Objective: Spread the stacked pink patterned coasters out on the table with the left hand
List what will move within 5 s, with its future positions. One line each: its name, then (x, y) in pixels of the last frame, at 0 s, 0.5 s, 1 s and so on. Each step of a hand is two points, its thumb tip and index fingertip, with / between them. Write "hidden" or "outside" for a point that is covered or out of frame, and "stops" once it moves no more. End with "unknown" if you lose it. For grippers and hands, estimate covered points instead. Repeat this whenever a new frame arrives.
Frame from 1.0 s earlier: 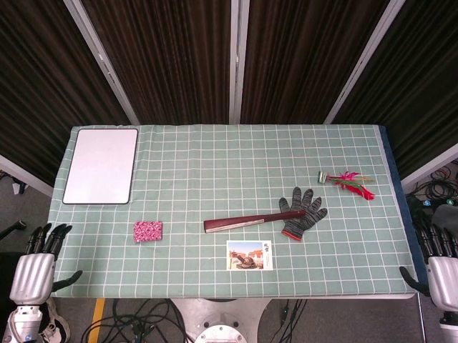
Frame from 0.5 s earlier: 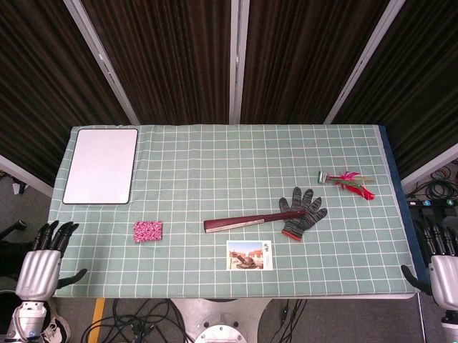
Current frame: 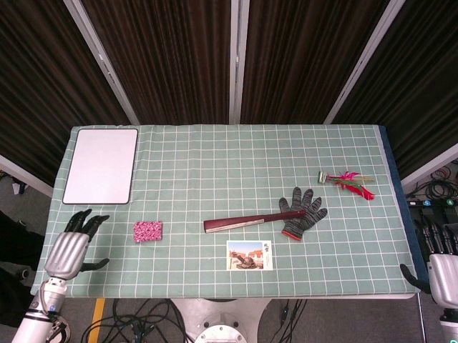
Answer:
pink patterned coaster: (148, 231) (148, 231) (148, 231) (148, 231) (148, 231) (148, 231) (148, 231) (148, 229) (149, 229) (140, 224) (126, 217)
left robot hand: (109, 259)/(109, 217) (130, 252)/(134, 214) (142, 250)/(149, 216) (146, 249)/(153, 218) (148, 246)/(154, 216) (150, 244)/(156, 216) (150, 242)/(156, 217) (150, 241)/(155, 217) (150, 241)/(154, 217) (140, 237)/(145, 212) (128, 229)/(131, 204)

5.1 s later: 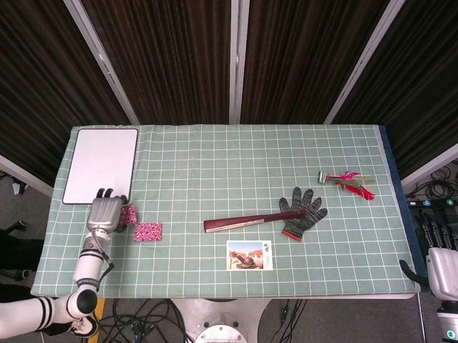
pink patterned coaster: (148, 232) (148, 232) (148, 232) (148, 232) (148, 232) (148, 232) (148, 232) (148, 231) (150, 227) (159, 209) (165, 205)
left robot hand: (125, 227)/(127, 202) (125, 227)/(128, 202) (136, 235)/(142, 205) (149, 242)/(154, 214) (149, 243)/(154, 216) (147, 242)/(152, 217) (149, 243)/(154, 217) (147, 242)/(152, 217) (147, 238)/(153, 211) (158, 220)/(162, 194) (165, 216)/(169, 179)
right robot hand: (400, 260)/(416, 215) (400, 261)/(416, 216) (400, 262)/(416, 216) (404, 262)/(419, 216) (405, 262)/(420, 217) (406, 261)/(421, 215) (407, 261)/(423, 216) (406, 262)/(421, 216) (406, 262)/(421, 216) (409, 261)/(424, 215) (411, 260)/(427, 214)

